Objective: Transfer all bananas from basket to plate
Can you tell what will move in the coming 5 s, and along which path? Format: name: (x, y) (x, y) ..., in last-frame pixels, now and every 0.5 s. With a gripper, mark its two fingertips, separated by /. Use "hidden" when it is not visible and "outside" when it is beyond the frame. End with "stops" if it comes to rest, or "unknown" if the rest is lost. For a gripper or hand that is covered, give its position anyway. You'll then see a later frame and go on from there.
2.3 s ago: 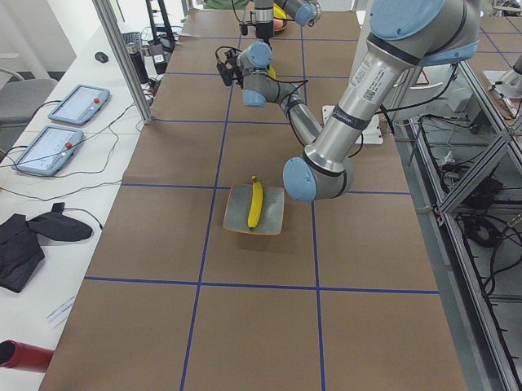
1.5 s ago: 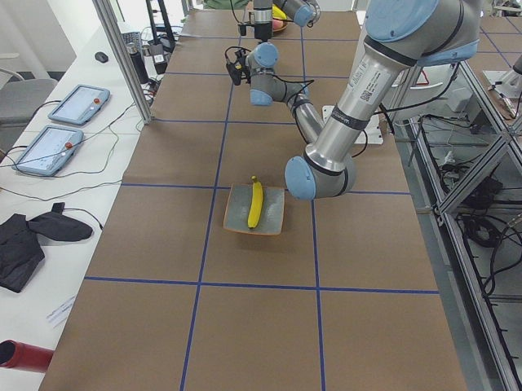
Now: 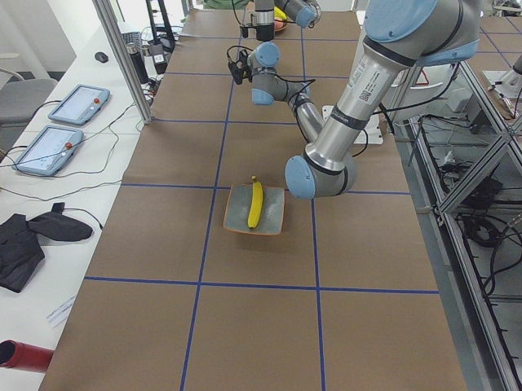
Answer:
curved yellow banana: hidden hidden hidden hidden hidden (231, 117) (221, 135) (222, 153) (226, 170) (230, 187) (236, 196)
robot's left gripper: (247, 76)/(242, 66) (247, 75)/(244, 67) (247, 76)/(243, 69) (233, 81)/(229, 74) (224, 102)/(221, 95) (220, 121)/(218, 114) (207, 137)/(208, 131) (203, 165)/(207, 160) (212, 180)/(216, 176) (218, 189)/(222, 185) (224, 192)/(229, 187)
robot's right gripper: (268, 73)/(266, 70) (270, 73)/(267, 68) (272, 66)/(269, 62) (267, 54)/(266, 50) (249, 52)/(250, 47) (242, 54)/(243, 47) (242, 56)/(243, 49) (243, 58)/(244, 51) stops

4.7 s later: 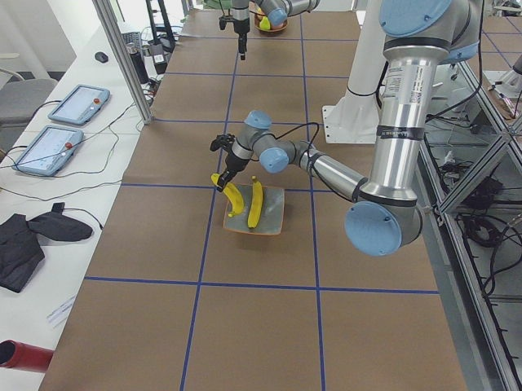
curved yellow banana: (232, 193) (238, 197) (240, 199) (242, 202) stops
robot's left gripper: (219, 190)/(224, 186) (226, 193)/(231, 189) (230, 196)/(235, 191) (229, 198)/(242, 187) (235, 182)/(247, 171) (233, 158)/(243, 144) (231, 146)/(237, 129) (232, 145)/(237, 128) (231, 146)/(236, 130) (234, 146)/(239, 129) (235, 144)/(240, 128)
robot's right gripper: (244, 60)/(245, 52) (244, 60)/(245, 52) (244, 60)/(245, 52) (244, 61)/(245, 52) (244, 60)/(245, 52) (241, 53)/(241, 45) (239, 30)/(236, 21) (247, 8)/outside outside (265, 2)/outside (270, 5)/outside

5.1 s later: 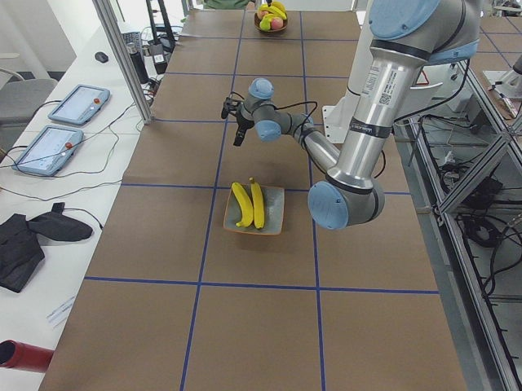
bright yellow banana: (272, 11) (272, 11) (272, 11) (272, 11) (272, 11) (272, 11) (271, 10) (270, 9) (269, 8) (268, 7) (257, 5)
robot's right gripper: (270, 6)/outside (269, 7)/outside (269, 10)/(263, 2) (269, 10)/(263, 3) (269, 10)/(264, 4) (268, 10)/(264, 5) (267, 9)/(264, 6) (263, 8)/(260, 5) (261, 7)/(258, 4) (259, 5)/(256, 2) outside

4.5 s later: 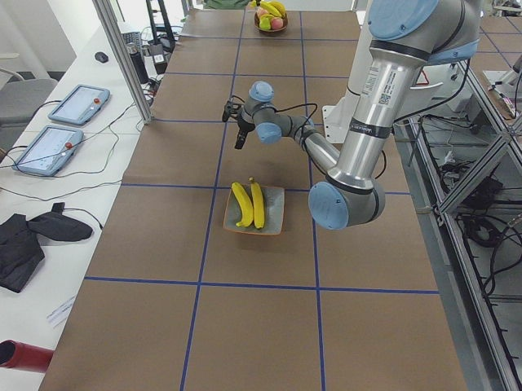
bright yellow banana: (268, 7) (257, 5) (245, 4) (231, 22) (220, 39) (226, 48) (226, 52) (223, 55) (223, 60) (226, 65) (226, 65)
robot's left gripper: (237, 148)/(241, 131) (237, 148)/(242, 132) (237, 148)/(242, 131) (238, 132)/(240, 114) (244, 105)/(242, 84) (250, 90)/(246, 69) (253, 87)/(247, 67) (250, 87)/(242, 68) (241, 87)/(231, 69) (233, 93)/(221, 76) (231, 93)/(219, 77)
robot's right gripper: (259, 4)/(256, 1) outside outside (217, 17)/(216, 15) (213, 34)/(214, 33) (220, 43)/(222, 44) (223, 49)/(225, 49) (218, 48)/(220, 48) (221, 59)/(223, 59) (226, 61)/(228, 61) (226, 62)/(228, 62)

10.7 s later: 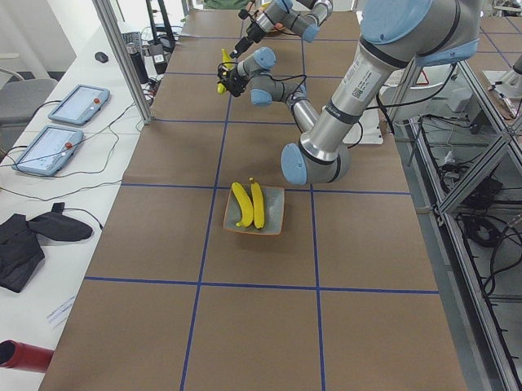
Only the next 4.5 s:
bright yellow banana: (224, 71) (211, 79) (210, 97) (211, 116) (231, 148) (246, 174) (250, 186) (254, 198) (259, 206) (265, 210)
robot's left gripper: (226, 89)/(219, 83) (213, 97)/(206, 90) (199, 111)/(192, 104) (214, 136)/(207, 128) (238, 163)/(230, 154) (248, 201)/(240, 192) (252, 214)/(244, 206) (261, 213)/(254, 205) (267, 217)/(259, 209) (270, 219)/(258, 207)
robot's right gripper: (231, 57)/(235, 57) (237, 50)/(241, 50) (230, 38)/(234, 37) (221, 30)/(224, 25) stops

